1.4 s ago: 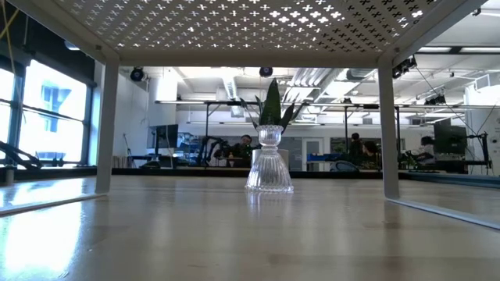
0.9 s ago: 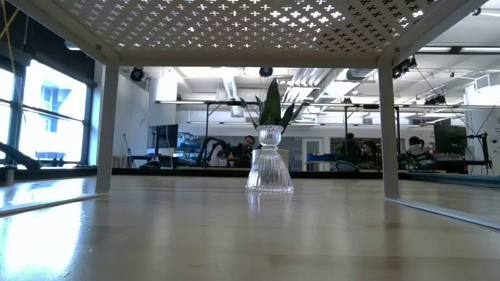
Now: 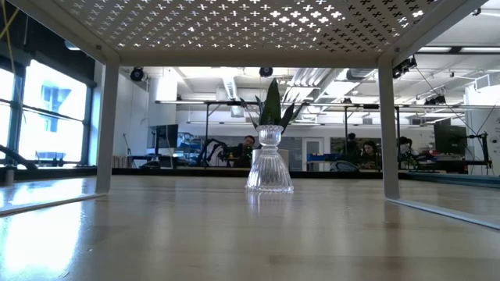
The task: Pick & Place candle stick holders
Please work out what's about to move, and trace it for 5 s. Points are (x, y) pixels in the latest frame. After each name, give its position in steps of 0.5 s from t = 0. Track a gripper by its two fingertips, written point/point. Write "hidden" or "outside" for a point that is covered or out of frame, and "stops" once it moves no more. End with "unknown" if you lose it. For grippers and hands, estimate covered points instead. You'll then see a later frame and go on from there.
robot's left gripper: outside outside outside (236, 43)/(242, 31) (260, 69)/(267, 59) (269, 88)/(277, 77) (271, 91)/(279, 81) (271, 92)/(278, 81) (271, 91)/(278, 81) (270, 91)/(278, 80) (271, 88)/(277, 76)

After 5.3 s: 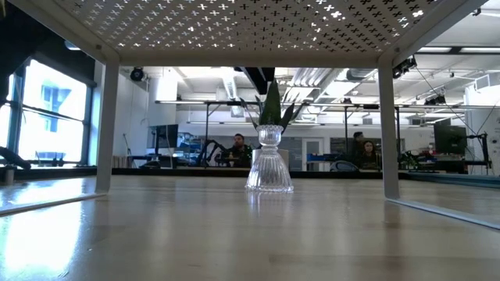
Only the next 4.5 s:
robot's left gripper: (273, 85)/(278, 72) (277, 86)/(283, 75) (280, 87)/(286, 77) (280, 88)/(286, 78) (282, 90)/(288, 80) (278, 98)/(284, 89) (278, 98)/(284, 89) (284, 97)/(291, 87) stops

